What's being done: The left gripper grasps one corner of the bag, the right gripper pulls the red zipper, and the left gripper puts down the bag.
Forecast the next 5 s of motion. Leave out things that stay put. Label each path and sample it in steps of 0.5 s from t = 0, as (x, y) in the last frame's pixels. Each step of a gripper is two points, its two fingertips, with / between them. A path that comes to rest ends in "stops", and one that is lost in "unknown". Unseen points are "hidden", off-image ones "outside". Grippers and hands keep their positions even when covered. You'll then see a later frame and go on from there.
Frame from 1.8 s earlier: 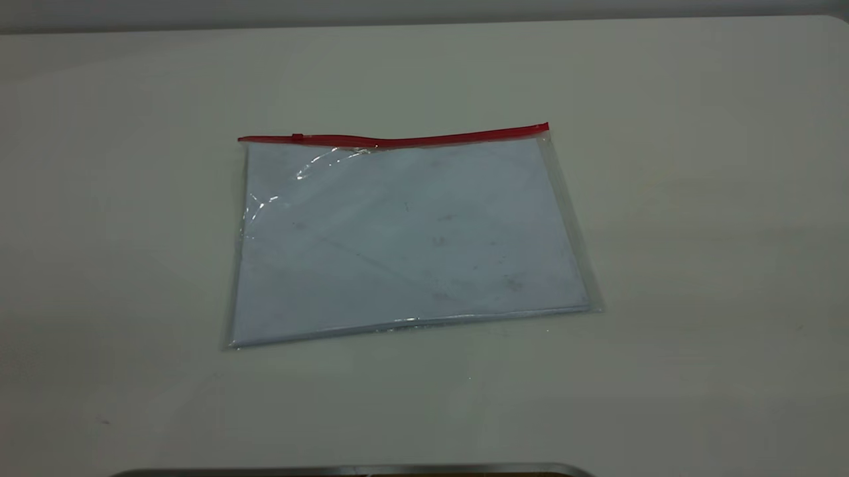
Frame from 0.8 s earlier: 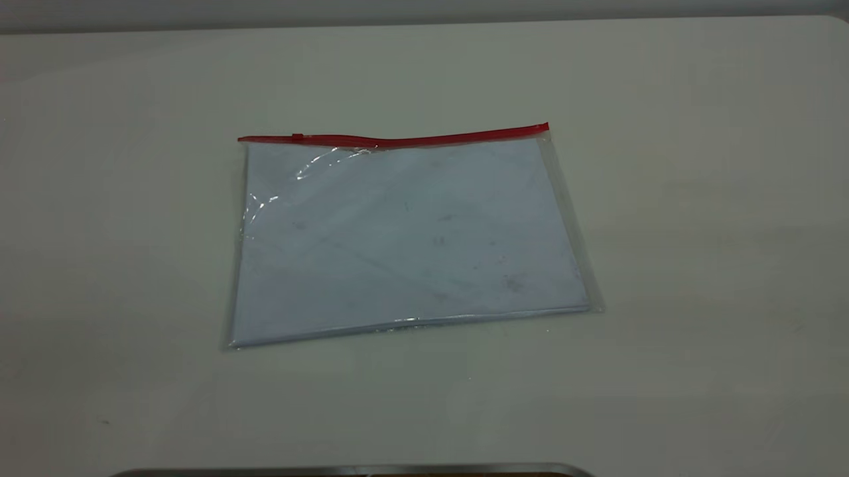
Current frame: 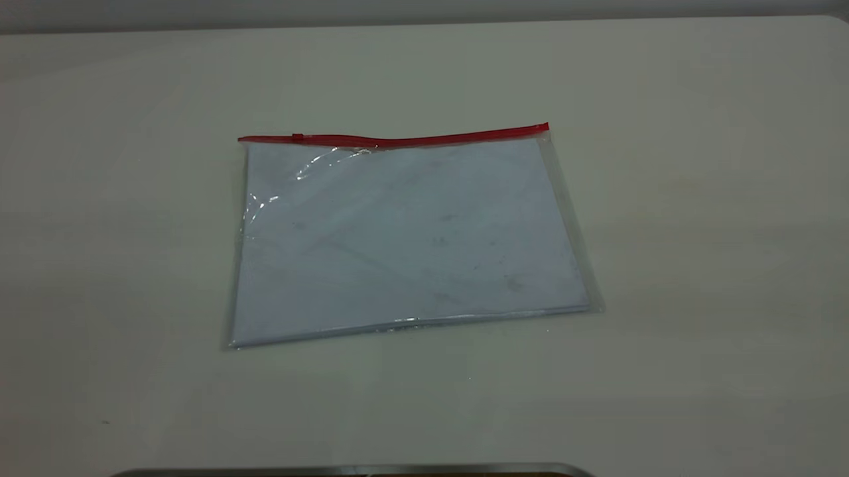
clear document bag with red zipper: (409, 232) (409, 232) (409, 232) (409, 232) (409, 232) (410, 232) (415, 232) (423, 231) (431, 231) (426, 242) (414, 265)
robot's left gripper: outside outside (124, 47)/(179, 31) (189, 118)/(234, 108) (197, 178)/(241, 172) (228, 182)/(269, 172) (258, 167)/(295, 155) (265, 179)/(301, 167) (300, 166)/(303, 166) (332, 138)/(333, 140) (342, 128)/(340, 132)
robot's right gripper: outside outside outside outside outside outside outside outside outside (689, 47)/(735, 27) (507, 108)/(535, 84)

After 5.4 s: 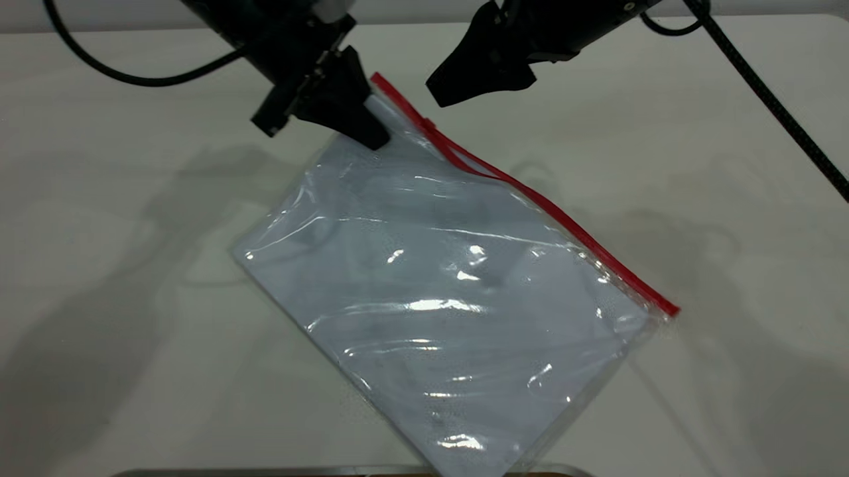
clear document bag with red zipper: (448, 286) (469, 284) (475, 280) (469, 275) (464, 270) (459, 267) (454, 265) (449, 265) (442, 261) (433, 255) (426, 251)
robot's left gripper: (388, 141)/(387, 144) (417, 131)/(415, 135) (425, 122)/(423, 126) (425, 120)/(423, 124) (418, 111)/(416, 114) (409, 104)/(408, 107) (400, 100)/(399, 104) (401, 101)/(399, 104) (391, 96)/(390, 100) (383, 92)/(383, 96) (381, 92)/(380, 96)
robot's right gripper: (438, 93)/(461, 74) (446, 125)/(471, 107) (451, 114)/(461, 108) (456, 112)/(458, 111) (461, 123)/(462, 122) (460, 122)/(462, 121) (461, 128)/(463, 127) (484, 152)/(486, 151) (523, 188)/(525, 187) (574, 246)/(577, 244) (638, 296)/(641, 294)

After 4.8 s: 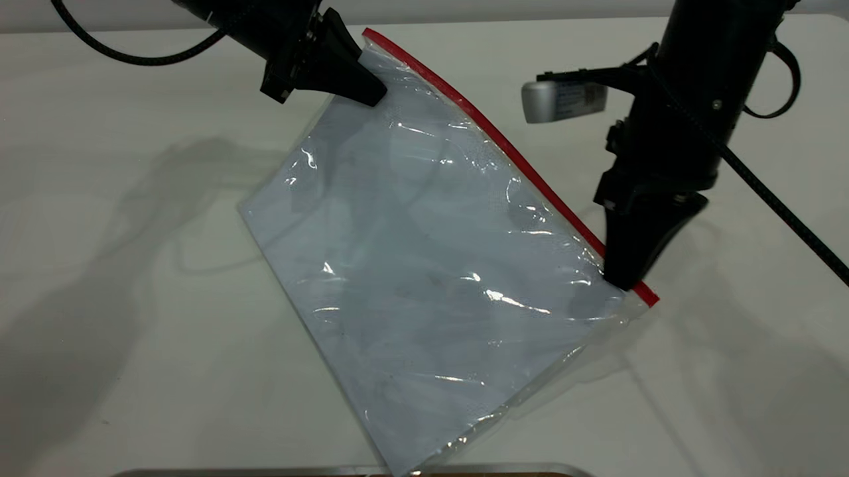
robot's left gripper: (381, 92)/(381, 95) (378, 92)/(377, 95) (366, 71)/(368, 95) outside/(345, 8) outside outside outside outside outside outside outside
robot's right gripper: (622, 283)/(625, 281) (647, 302)/(653, 299) (610, 283)/(641, 265) (553, 161)/(589, 142) outside outside outside outside outside outside outside

